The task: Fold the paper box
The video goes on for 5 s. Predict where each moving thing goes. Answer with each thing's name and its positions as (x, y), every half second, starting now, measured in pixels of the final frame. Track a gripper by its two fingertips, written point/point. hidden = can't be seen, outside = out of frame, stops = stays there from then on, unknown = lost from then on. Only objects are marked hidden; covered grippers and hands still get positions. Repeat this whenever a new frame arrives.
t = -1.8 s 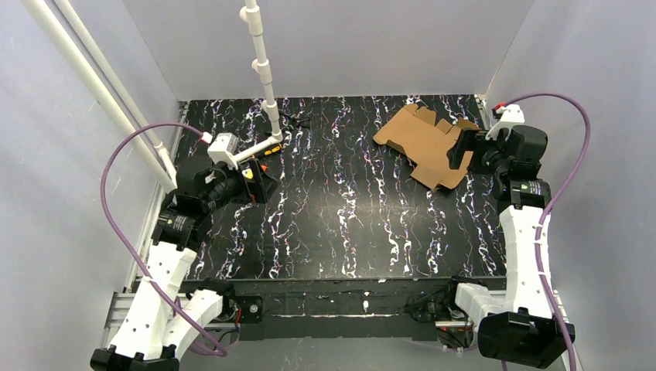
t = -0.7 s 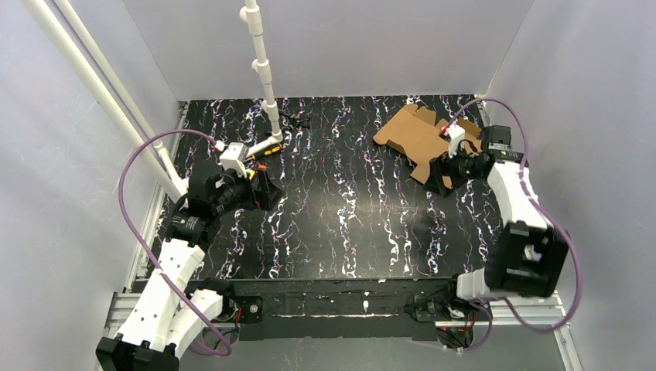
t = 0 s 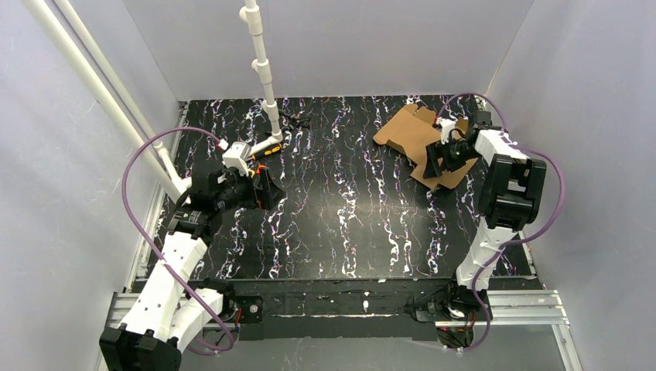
brown cardboard box blank: (427, 146) (425, 148) (383, 169) (345, 190) (346, 196) (346, 197) (351, 198) (354, 200) (348, 201) (347, 192) (346, 181)
robot's left gripper: (259, 188)/(285, 192) (259, 188)/(285, 191) (280, 191)/(300, 190) (297, 227)/(314, 211) (311, 226)/(324, 214) (323, 227)/(334, 218) (332, 220)/(333, 219) (321, 213)/(322, 213) (313, 207)/(314, 207) (313, 207)/(314, 207) (300, 193)/(319, 195)
robot's right gripper: (424, 177)/(440, 170) (426, 177)/(427, 177) (387, 200)/(387, 200) (359, 239)/(359, 232) (363, 260)/(359, 246) (366, 261)/(360, 247) (369, 263)/(361, 250) (385, 207)/(390, 188) (388, 193)/(403, 182) (391, 193)/(392, 192) (394, 174)/(394, 174)

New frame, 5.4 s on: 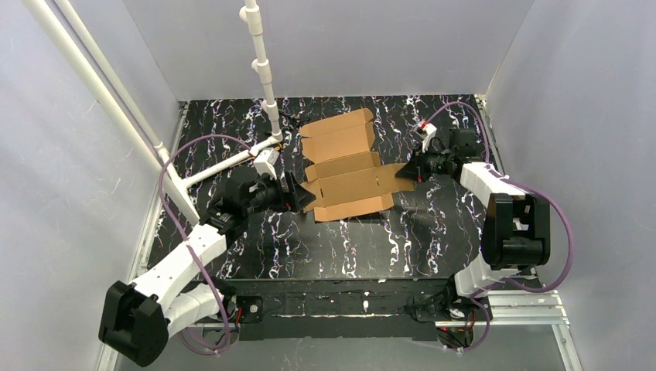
brown cardboard box blank: (346, 167) (347, 181) (350, 187) (349, 188) (345, 189) (343, 204) (344, 203) (348, 202) (350, 202) (345, 201) (340, 199)
robot's left gripper: (298, 195)/(315, 196) (337, 216)/(339, 216) (315, 207)/(331, 207) (289, 191)/(306, 179) (293, 184)/(307, 169) (294, 177)/(306, 167) (307, 178)/(312, 176) (318, 174)/(319, 174) stops
robot's right gripper: (396, 174)/(396, 174) (395, 185)/(395, 185) (396, 186)/(396, 186) (399, 184)/(399, 184) (397, 185)/(397, 185) (394, 193)/(394, 193) (394, 191)/(394, 191) (394, 188)/(394, 188) (392, 188)/(392, 188) (387, 192)/(390, 188) (381, 190)/(386, 182)

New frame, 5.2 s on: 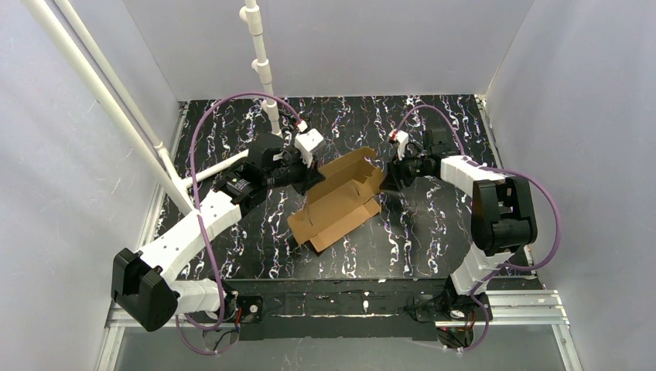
brown cardboard box blank: (338, 199) (344, 211) (344, 211) (343, 211) (347, 211) (347, 212) (346, 212) stops
robot's left gripper: (325, 176)/(326, 177) (324, 182)/(325, 183) (322, 180)/(323, 181) (314, 184)/(315, 184) (317, 184)/(318, 184) (317, 186)/(318, 186) (318, 186)/(319, 186) (318, 191)/(319, 192) (314, 195)/(315, 195) stops
robot's right gripper: (379, 187)/(386, 179) (380, 188)/(388, 179) (382, 195)/(390, 183) (374, 197)/(378, 181) (369, 177)/(369, 176) (366, 186)/(366, 186) (357, 196)/(357, 196) (345, 199)/(345, 199) (345, 199)/(345, 199) (386, 185)/(387, 183) (400, 213)/(400, 213)

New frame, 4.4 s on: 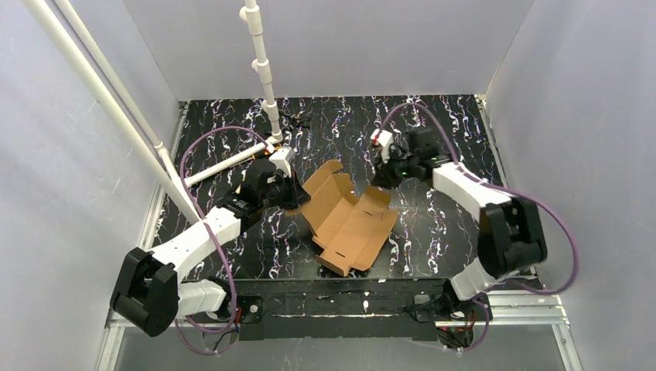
brown cardboard box blank: (344, 218) (344, 217) (343, 216) (342, 215) (342, 215) (342, 216) (341, 216) (342, 213) (341, 195) (341, 191) (338, 184)
robot's left gripper: (309, 196)/(310, 196) (309, 194)/(310, 194) (309, 193)/(310, 193) (309, 193)/(310, 193) (309, 193)/(310, 193) (310, 193)/(311, 193) (311, 191)/(312, 191) (312, 186)/(313, 187) (315, 167)/(316, 168) (319, 165)/(320, 166) (319, 148)/(320, 149)
robot's right gripper: (370, 183)/(372, 180) (403, 206)/(403, 206) (391, 213)/(391, 213) (385, 209)/(386, 208) (392, 207)/(393, 207) (380, 213)/(380, 213) (378, 230)/(378, 230) (379, 216)/(381, 207) (380, 186)/(392, 175) (375, 177)/(382, 169) (376, 162)/(376, 162)

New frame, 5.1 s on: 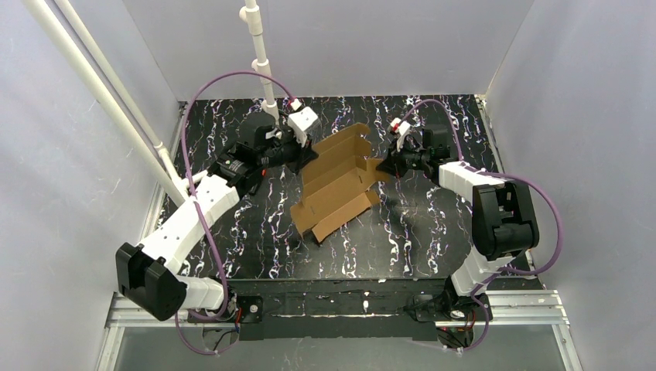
brown cardboard box blank: (337, 182) (335, 182) (334, 185) (334, 189) (334, 188) (334, 188) (336, 191) (340, 197) stops
robot's left gripper: (318, 153)/(319, 154) (321, 156)/(322, 157) (325, 174)/(326, 175) (327, 179)/(328, 180) (331, 182)/(332, 183) (323, 172)/(323, 172) (324, 172)/(325, 172) (319, 172)/(320, 172) (321, 171)/(321, 171) (321, 172)/(322, 172) (309, 177)/(319, 175)
robot's right gripper: (376, 166)/(376, 166) (377, 163)/(377, 163) (376, 170)/(376, 170) (376, 171)/(376, 171) (374, 171)/(374, 171) (374, 173)/(374, 173) (373, 175)/(375, 173) (367, 179)/(374, 166) (363, 191)/(368, 179) (362, 178)/(362, 178) (364, 178)/(364, 178)

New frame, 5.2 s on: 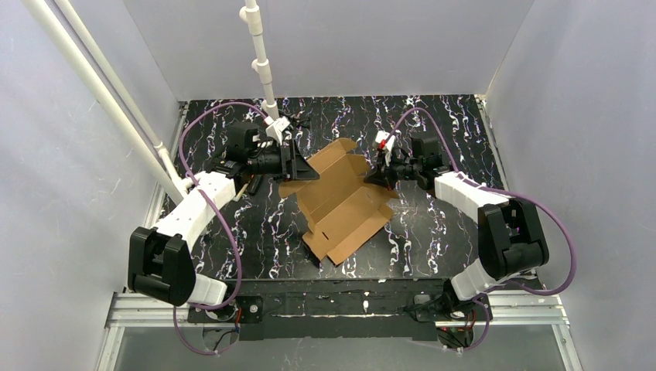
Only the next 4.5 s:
brown cardboard box blank: (341, 201) (341, 203) (343, 203) (343, 203) (345, 201) (336, 178) (339, 175) (342, 196) stops
robot's left gripper: (309, 178)/(319, 176) (308, 188)/(318, 188) (304, 186)/(314, 187) (306, 192)/(314, 191) (312, 191)/(313, 191) (309, 163)/(310, 163) (322, 170)/(323, 171) (321, 176)/(321, 177) stops
robot's right gripper: (364, 179)/(364, 179) (364, 181)/(364, 181) (366, 180)/(366, 180) (366, 180)/(366, 180) (367, 179)/(367, 179) (365, 178)/(369, 167) (386, 176)/(392, 163) (385, 181)/(394, 166) (383, 183)/(392, 173) (383, 177)/(383, 177)

